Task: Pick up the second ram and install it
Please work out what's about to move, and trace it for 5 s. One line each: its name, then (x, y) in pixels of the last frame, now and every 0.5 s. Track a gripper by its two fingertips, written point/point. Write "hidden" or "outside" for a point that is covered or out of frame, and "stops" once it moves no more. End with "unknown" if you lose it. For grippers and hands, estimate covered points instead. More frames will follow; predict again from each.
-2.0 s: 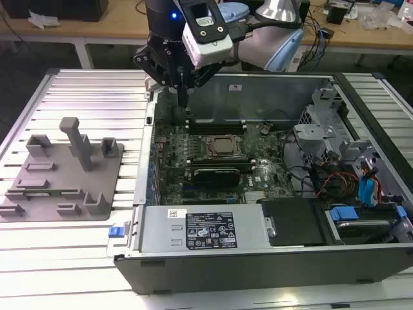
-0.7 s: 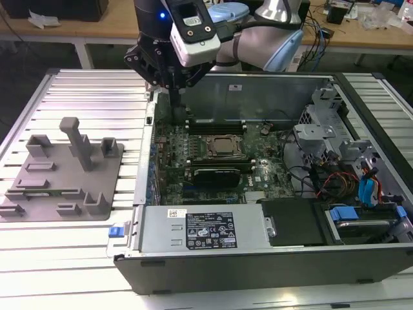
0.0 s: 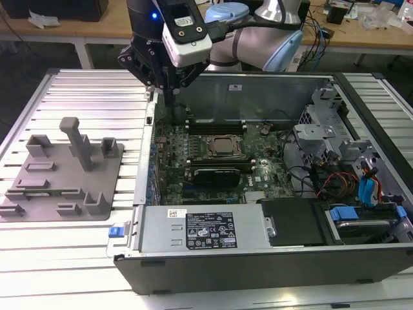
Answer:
gripper: (169, 116)/(169, 116) (167, 116)/(167, 116) (164, 116)/(164, 116) (161, 116)/(161, 116) (153, 116)/(153, 116) (147, 117)/(147, 117) (139, 117)/(139, 117) (132, 118)/(132, 118) (124, 118)/(124, 118) (114, 118)/(114, 118) (104, 119)/(104, 119)

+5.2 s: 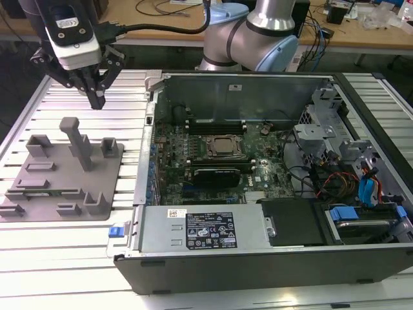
gripper: (101, 119)/(101, 119) (94, 119)/(94, 119) (87, 120)/(87, 120) (81, 120)/(81, 120) (75, 120)/(75, 120) (67, 121)/(67, 121) (59, 122)/(59, 122) (48, 124)/(48, 124) (42, 125)/(42, 125) (35, 127)/(35, 127) (28, 130)/(28, 130)

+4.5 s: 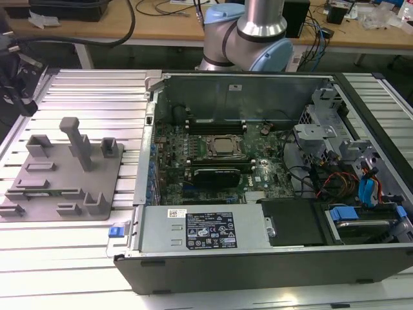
gripper: (35, 127)/(35, 127) (28, 130)/(28, 130) (28, 138)/(28, 138) (30, 144)/(30, 144) (32, 149)/(32, 149) stops

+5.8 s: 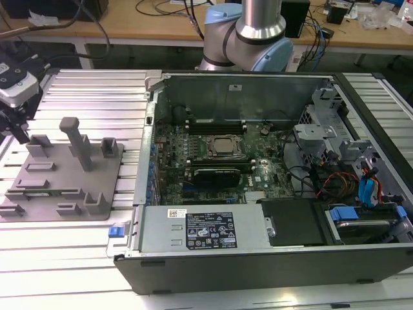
gripper: (30, 152)/(30, 152) (30, 152)/(30, 152) (29, 153)/(29, 153) (29, 155)/(29, 155) (29, 157)/(29, 157) (29, 158)/(29, 158) (29, 159)/(29, 159) (31, 163)/(31, 163) (32, 168)/(32, 168) (34, 171)/(34, 171) (36, 174)/(36, 174)

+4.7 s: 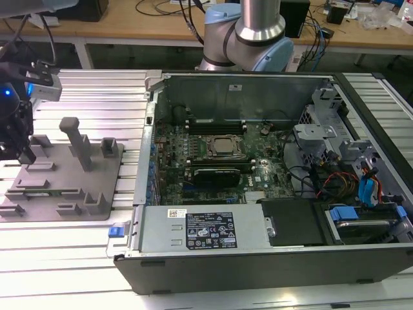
gripper: (34, 172)/(34, 172) (36, 174)/(36, 174) (38, 177)/(38, 177) (39, 178)/(39, 178) (40, 180)/(40, 180) (40, 184)/(40, 184) (40, 189)/(40, 189) (40, 191)/(40, 191) (40, 194)/(40, 194) (41, 191)/(39, 196) (44, 194)/(41, 202)

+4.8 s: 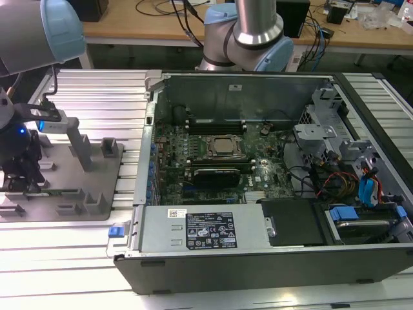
green RAM stick: (43, 193) (43, 193) (43, 193) (43, 193) (43, 193) (43, 193) (43, 192) (43, 192) (40, 189) (35, 183) (31, 177)
gripper: (43, 192)/(40, 200) (43, 195)/(41, 203) (44, 195)/(42, 203) (44, 196)/(42, 203) (43, 198)/(42, 202) (43, 200)/(42, 201) (42, 201)/(42, 201) (42, 201)/(42, 201) (40, 198)/(40, 198) (34, 191)/(34, 191) (29, 185)/(29, 185)

